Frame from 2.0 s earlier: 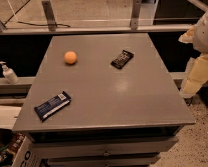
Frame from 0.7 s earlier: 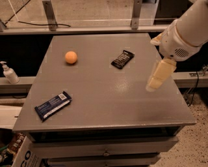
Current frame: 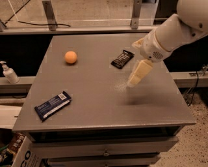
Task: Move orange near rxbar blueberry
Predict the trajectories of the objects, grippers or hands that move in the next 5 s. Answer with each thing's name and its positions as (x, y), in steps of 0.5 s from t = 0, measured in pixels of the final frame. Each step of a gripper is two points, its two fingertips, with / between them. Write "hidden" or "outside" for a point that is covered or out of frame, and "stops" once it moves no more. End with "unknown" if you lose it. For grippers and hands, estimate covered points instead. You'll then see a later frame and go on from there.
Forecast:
orange: (71, 57) (71, 57) (71, 57) (71, 57) (71, 57) (71, 57) (71, 57) (71, 57) (71, 58) (72, 55) (74, 49)
robot gripper with cream fingers: (133, 45)/(130, 85) (125, 47)/(122, 85) (119, 47)/(115, 82) (113, 46)/(107, 78) (107, 45)/(98, 74) (97, 45)/(87, 72) (86, 44)/(75, 69) (77, 47)/(67, 71) (74, 52)/(68, 68) (74, 52)/(71, 63) (77, 46)/(73, 56)

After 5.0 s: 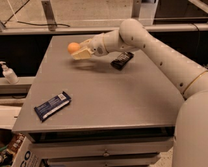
orange: (74, 49) (80, 50) (84, 59) (86, 66) (84, 71) (82, 75) (80, 83) (76, 91) (76, 94) stops
robot gripper with cream fingers: (77, 46)/(73, 56) (82, 47)/(79, 58) (86, 54)/(84, 67) (87, 62)/(86, 75) (85, 66)/(85, 80) (84, 69)/(84, 84) (80, 78)/(82, 93) (76, 85)/(79, 100) (76, 87)/(79, 102) stops

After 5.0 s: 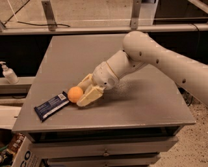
orange: (76, 95) (84, 93) (90, 88) (90, 87) (89, 85) (90, 83) (89, 83) (90, 85) (90, 85) (89, 86) (86, 89)
robot gripper with cream fingers: (75, 88)/(79, 104) (77, 79)/(86, 111) (76, 74)/(87, 112) (77, 72)/(87, 111) (82, 69)/(91, 109) (89, 63)/(97, 104) (96, 62)/(103, 102) (98, 66)/(106, 106) (98, 73)/(107, 112) (92, 78)/(101, 118) (85, 81)/(95, 121)

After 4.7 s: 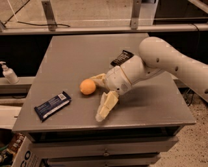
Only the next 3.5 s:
orange: (88, 87) (85, 90) (81, 93) (78, 95) stops
robot gripper with cream fingers: (89, 79)/(99, 119) (82, 82)/(94, 121) (77, 84)/(89, 124) (73, 86)/(85, 125) (72, 85)/(84, 125) (74, 77)/(87, 118) (81, 61)/(92, 104) (90, 50)/(100, 95)

